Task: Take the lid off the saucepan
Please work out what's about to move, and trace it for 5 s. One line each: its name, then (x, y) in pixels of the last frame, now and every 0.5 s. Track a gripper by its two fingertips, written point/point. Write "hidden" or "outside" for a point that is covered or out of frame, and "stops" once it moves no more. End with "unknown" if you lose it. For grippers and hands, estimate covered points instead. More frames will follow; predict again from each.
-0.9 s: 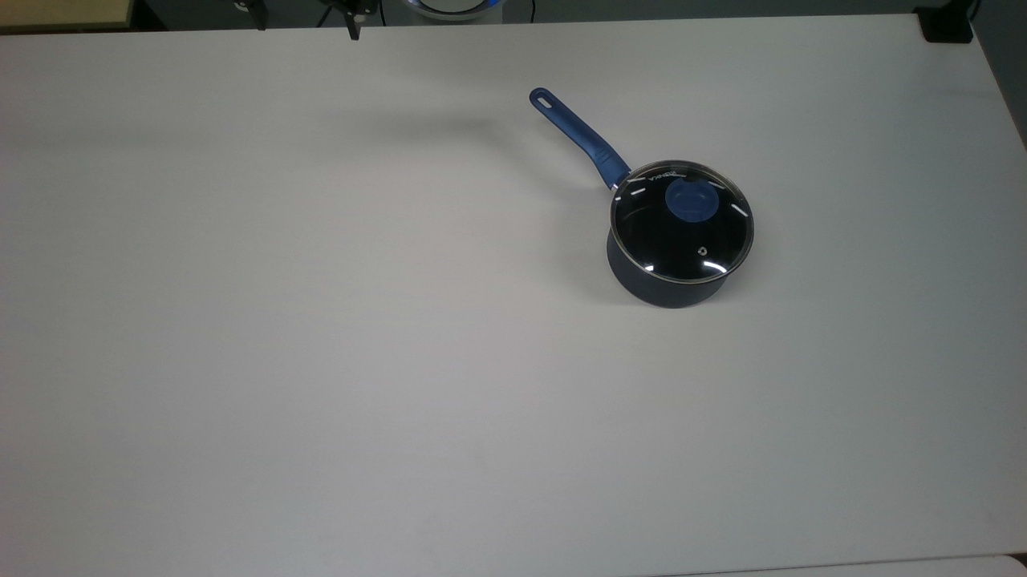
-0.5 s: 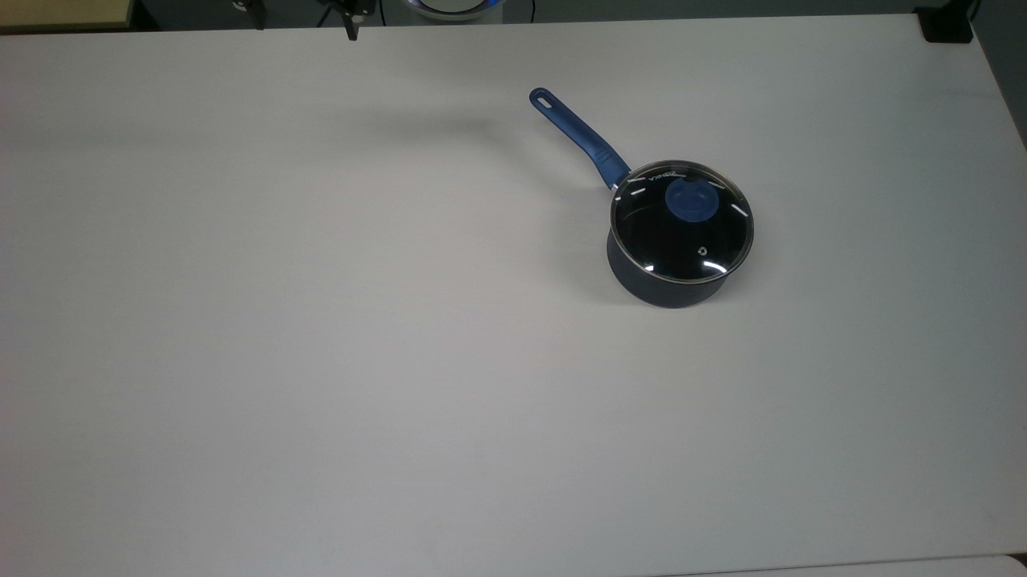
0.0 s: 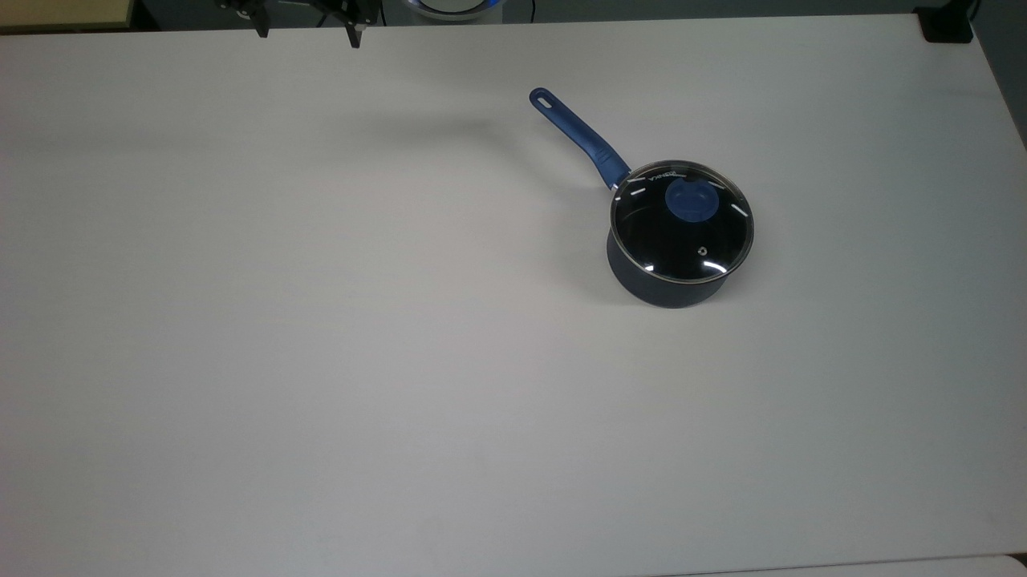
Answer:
gripper: (270, 27)/(353, 37) (271, 30)/(354, 40) (283, 38)/(366, 47) (334, 61)/(417, 64) (501, 143)/(583, 142) (628, 166)/(709, 159) (662, 191)/(737, 185) (653, 207)/(725, 201) (662, 209)/(730, 203) (670, 210)/(720, 206) (669, 210)/(720, 206)

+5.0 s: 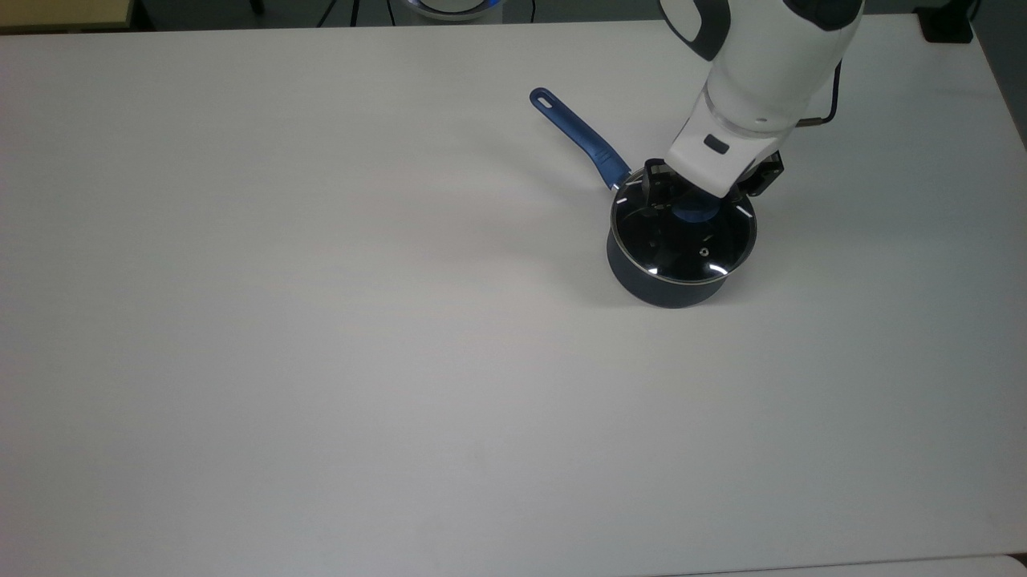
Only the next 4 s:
glass lid with blue knob: (685, 221) (676, 197) (567, 193) (459, 201) (378, 230) (375, 263) (382, 279) stops
gripper: (669, 211)/(719, 206) (661, 182)/(714, 178) (581, 155)/(637, 152) (413, 177)/(471, 175) (348, 218)/(402, 218) (351, 247)/(402, 247) (358, 262)/(407, 262) (358, 262)/(408, 262) (344, 247)/(414, 248)

